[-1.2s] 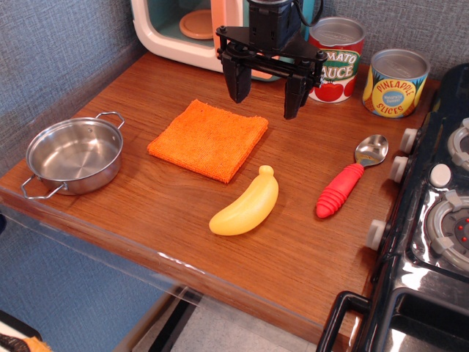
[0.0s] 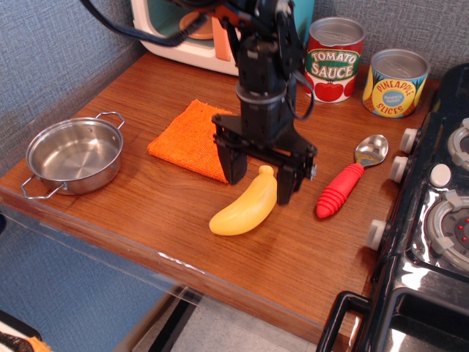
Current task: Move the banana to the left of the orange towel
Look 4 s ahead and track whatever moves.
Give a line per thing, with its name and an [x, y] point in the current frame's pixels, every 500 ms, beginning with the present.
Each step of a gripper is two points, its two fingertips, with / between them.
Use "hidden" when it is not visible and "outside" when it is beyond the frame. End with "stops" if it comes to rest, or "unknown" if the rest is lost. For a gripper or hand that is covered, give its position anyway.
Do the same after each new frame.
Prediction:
yellow toy banana: [250, 207] [250, 206] [248, 190] [214, 135] [168, 86] [142, 88] [131, 92] stops
black robot gripper: [234, 183]/[283, 204] [234, 203]/[274, 224] [243, 186]/[279, 205] [209, 131]/[243, 145] [162, 85]/[193, 95] [135, 87]/[165, 97] [124, 84]/[157, 93] [122, 68]/[163, 78] [143, 56]/[187, 67]

